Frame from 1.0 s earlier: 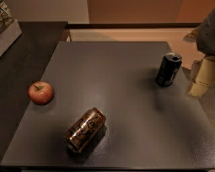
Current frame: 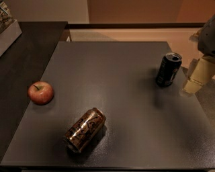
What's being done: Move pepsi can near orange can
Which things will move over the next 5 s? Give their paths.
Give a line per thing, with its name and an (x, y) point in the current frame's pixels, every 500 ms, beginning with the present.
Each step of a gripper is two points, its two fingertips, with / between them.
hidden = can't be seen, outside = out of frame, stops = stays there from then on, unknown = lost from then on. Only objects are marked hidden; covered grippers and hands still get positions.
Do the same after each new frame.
dark blue pepsi can: (169, 70) (169, 70) (169, 70) (169, 70) (169, 70) (168, 69) (168, 68) (164, 66) (160, 64) (152, 64) (143, 68)
robot gripper: (183, 93)/(191, 38) (176, 87)/(194, 42) (170, 80)/(188, 48) (166, 77)/(182, 51) (161, 75)/(177, 54) (157, 74)/(170, 56) (155, 71)/(165, 58) (153, 68)/(161, 56) (150, 63)/(157, 52) (141, 64)/(149, 52) (133, 67)/(141, 55)

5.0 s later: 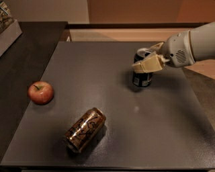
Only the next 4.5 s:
dark blue pepsi can: (143, 68) (140, 72) (137, 79) (136, 88) (135, 97) (130, 102) (124, 104) (121, 105) stops
robot gripper: (133, 67)/(141, 55) (129, 71)/(138, 59) (127, 79)/(136, 66) (126, 89)/(134, 74) (125, 98)/(132, 83) (119, 103)/(126, 88) (114, 106)/(120, 90) (111, 108)/(117, 92) (111, 108)/(117, 92) (110, 111)/(117, 90)

